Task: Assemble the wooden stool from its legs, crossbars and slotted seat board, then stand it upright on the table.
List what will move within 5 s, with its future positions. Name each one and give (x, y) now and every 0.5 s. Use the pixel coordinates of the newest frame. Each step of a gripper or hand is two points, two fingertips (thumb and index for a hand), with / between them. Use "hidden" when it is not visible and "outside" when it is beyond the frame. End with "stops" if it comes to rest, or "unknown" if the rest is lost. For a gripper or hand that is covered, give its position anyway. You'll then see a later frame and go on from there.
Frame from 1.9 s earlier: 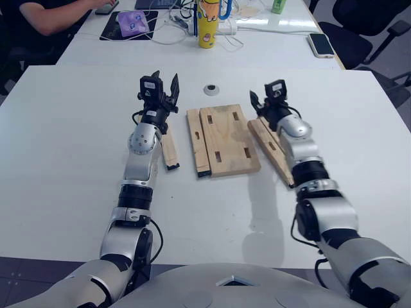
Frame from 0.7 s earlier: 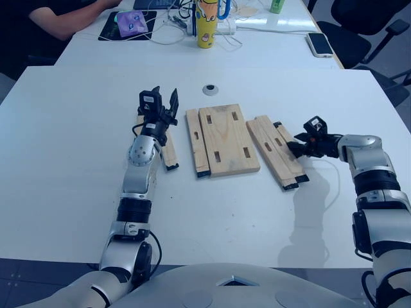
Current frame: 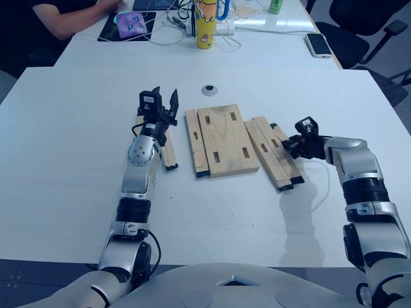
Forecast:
short wooden crossbar with black ends: (283, 139) (261, 92) (225, 105) (223, 105) (220, 105) (194, 102) (180, 112) (182, 118) (184, 120) hidden hidden
long slotted wooden leg: (198, 142) (198, 142) (198, 142) (198, 142) (198, 142) (198, 142) (198, 142) (198, 142) (194, 146) (173, 163) (158, 174)
long slotted wooden leg: (165, 137) (165, 137) (165, 137) (165, 137) (165, 137) (165, 137) (165, 137) (165, 137) (164, 137) (159, 138) (155, 139)
left gripper: (159, 86)/(176, 89) (170, 94)/(183, 92) (207, 89)/(211, 90) (209, 87)/(210, 85) (211, 85)/(209, 80) (181, 78)/(180, 75) (165, 90)/(164, 88) (167, 98)/(167, 96) (167, 103)/(168, 101) (162, 115)/(165, 114) (157, 114)/(161, 114)
right gripper: (282, 142)/(289, 138) (257, 99)/(267, 94) (223, 114)/(233, 107) (220, 114)/(230, 107) (217, 114)/(227, 106) (227, 134)/(236, 124) (230, 139)/(239, 129) (224, 139)/(232, 129) (220, 139)/(228, 128) (215, 147)/(223, 134) (212, 153)/(218, 140)
hand on the left: (117, 3)/(125, 2) (118, 2)/(127, 3) (116, 2)/(124, 1) (112, 2)/(119, 0) (108, 1)/(114, 0) (109, 2)/(115, 0) (109, 2)/(116, 1) (109, 2)/(116, 1) (109, 2)/(116, 1) (111, 2)/(118, 1) (113, 1)/(120, 0)

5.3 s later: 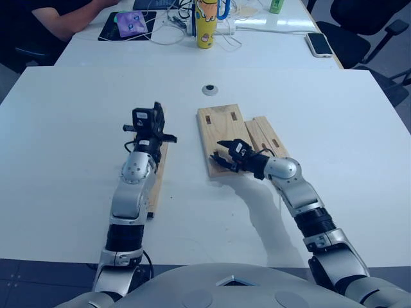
short wooden crossbar with black ends: hidden hidden (184, 106) (186, 106) (172, 118) (154, 140) (147, 151) (147, 156) (148, 155) (153, 146) (153, 142)
long slotted wooden leg: (155, 176) (155, 176) (155, 176) (155, 176) (155, 176) (155, 176) (154, 176) (154, 176) (154, 173) (155, 166) (155, 163)
left gripper: (155, 103)/(159, 103) (162, 93)/(165, 92) (168, 83)/(172, 82) (170, 81)/(173, 79) (156, 94)/(157, 91) (137, 117)/(140, 115) (133, 132)/(136, 132) (136, 141)/(139, 140) (138, 141)/(142, 141) (145, 130)/(149, 130) (145, 129)/(152, 129)
right gripper: (210, 155)/(216, 142) (198, 145)/(204, 137) (185, 135)/(191, 131) (188, 128)/(193, 126) (209, 133)/(213, 131) (224, 132)/(228, 130) (226, 128)/(230, 126) (223, 128)/(227, 126) (219, 131)/(223, 129) (218, 132)/(222, 130) (216, 132)/(220, 130)

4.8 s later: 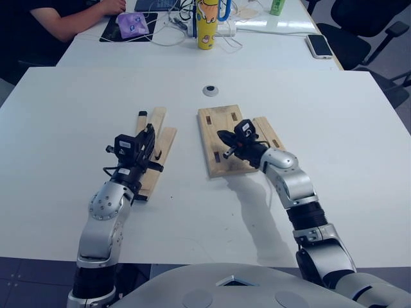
short wooden crossbar with black ends: (154, 142) (153, 141) (153, 141) (153, 141) (153, 141) (153, 141) (152, 143) (155, 135) stops
long slotted wooden leg: (155, 163) (155, 163) (155, 163) (155, 163) (155, 163) (155, 163) (155, 163) (161, 153) stops
left gripper: (148, 126)/(152, 125) (137, 121)/(149, 123) (122, 71)/(140, 74) (156, 46)/(160, 45) (155, 61)/(159, 60) (153, 76)/(157, 74) (157, 100)/(160, 99) (159, 90)/(162, 89) (127, 89)/(145, 93) (139, 107)/(163, 112) (140, 116)/(157, 117)
right gripper: (217, 132)/(221, 130) (216, 132)/(220, 131) (215, 133)/(219, 132) (212, 133)/(216, 131) (213, 133)/(217, 131) (213, 134)/(217, 132) (213, 135)/(217, 133) (208, 136)/(212, 134) (214, 139)/(218, 137) (211, 138)/(215, 136) (209, 140)/(213, 138)

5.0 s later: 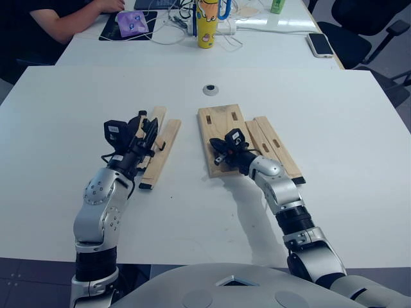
slotted wooden seat board: (228, 139) (228, 139) (228, 139) (227, 140) (214, 142) stops
short wooden crossbar with black ends: (154, 134) (156, 135) (146, 91) (137, 69) (136, 64) (159, 53) (187, 67) (204, 74) (210, 80) (213, 84) (247, 63)
long slotted wooden leg: (161, 153) (164, 154) (164, 112) (162, 91) (162, 86) (194, 77) (222, 93) (238, 102) (242, 108) (246, 113) (279, 96)
left gripper: (140, 116)/(157, 117) (144, 120)/(150, 120) (125, 70)/(131, 71) (111, 45)/(118, 47) (108, 40)/(115, 42) (125, 24)/(132, 25) (157, 33)/(164, 36) (173, 37)/(180, 40) (180, 43)/(189, 47) (180, 59)/(189, 60) (186, 107)/(194, 117)
right gripper: (209, 140)/(213, 138) (209, 140)/(213, 138) (239, 140)/(243, 137) (253, 150)/(257, 147) (239, 160)/(242, 158) (251, 100)/(256, 97) (247, 101)/(259, 91) (248, 87)/(266, 76) (252, 84)/(267, 75) (258, 84)/(269, 78) (295, 68)/(308, 61)
hand on the left: (118, 4)/(125, 6) (117, 4)/(124, 7) (116, 4)/(123, 8) (116, 4)/(123, 8) (116, 4)/(123, 8) (116, 3)/(123, 5) (112, 3)/(119, 3) (115, 3)/(122, 4) (115, 3)/(122, 4) (117, 5)/(124, 7) (121, 13)/(129, 14)

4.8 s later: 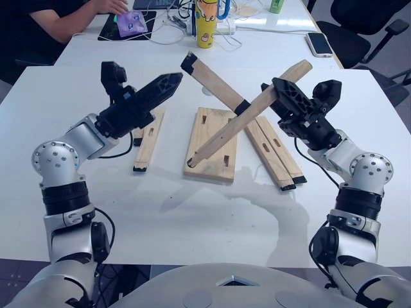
slotted wooden seat board: (212, 143) (212, 143) (212, 141) (209, 138) (204, 136) (205, 138) stops
short wooden crossbar with black ends: (216, 85) (295, 31) (281, 40) (257, 59) (226, 90) (213, 106) (212, 107) (211, 108) (208, 113) (203, 117) (199, 126)
long slotted wooden leg: (250, 113) (323, 70) (309, 76) (289, 86) (261, 102) (247, 113) (247, 111) (246, 111) (243, 115) (239, 117) (235, 126)
left gripper: (175, 75)/(182, 74) (202, 156)/(211, 181) (212, 153)/(216, 178) (211, 149)/(215, 173) (203, 147)/(210, 170) (204, 148)/(211, 171) (205, 149)/(211, 172) (205, 149)/(212, 172) (205, 149)/(212, 172) (205, 149)/(212, 172) (202, 152)/(211, 174)
right gripper: (262, 85)/(273, 79) (344, 44)/(360, 35) (328, 49)/(344, 41) (303, 59)/(314, 54) (268, 76)/(270, 79) (250, 88)/(249, 96) (249, 87)/(248, 96) (247, 87)/(245, 98) (243, 92)/(241, 102) (235, 93)/(234, 106) (232, 107)/(228, 123)
hand on the left: (120, 10)/(128, 10) (123, 19)/(130, 19) (123, 17)/(130, 18) (121, 13)/(128, 13) (117, 7)/(124, 4) (112, 5)/(119, 1) (99, 3)/(105, 0) (89, 2)/(95, 0) outside outside outside

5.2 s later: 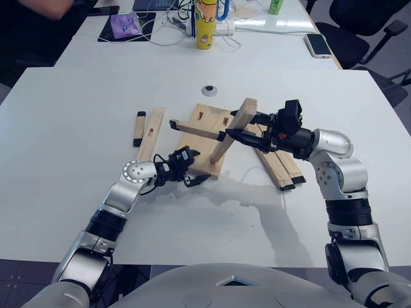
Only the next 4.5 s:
slotted wooden seat board: (204, 140) (203, 138) (202, 137) (202, 135) (202, 131) (199, 126) (199, 124) (200, 123) stops
short wooden crossbar with black ends: (198, 130) (195, 130) (193, 129) (192, 128) (193, 123) (191, 118) (192, 116) (192, 114) stops
long slotted wooden leg: (234, 130) (231, 130) (228, 129) (227, 128) (226, 122) (225, 115) (225, 112) (226, 111) stops
left gripper: (200, 153)/(211, 175) (199, 152)/(210, 174) (197, 151)/(209, 172) (197, 150)/(209, 170) (197, 145)/(210, 164) (196, 140)/(211, 158) (196, 138)/(212, 154) (196, 136)/(212, 152) (196, 134)/(213, 150) (196, 133)/(214, 148)
right gripper: (231, 113)/(225, 130) (227, 113)/(221, 130) (223, 112)/(217, 130) (223, 118)/(216, 135) (227, 138)/(219, 155) (227, 155)/(222, 176) outside outside outside (270, 112)/(274, 110)
hand on the left: outside outside outside (67, 50)/(68, 56) (65, 52)/(65, 60) (62, 53)/(63, 61) outside outside outside (72, 34)/(73, 42)

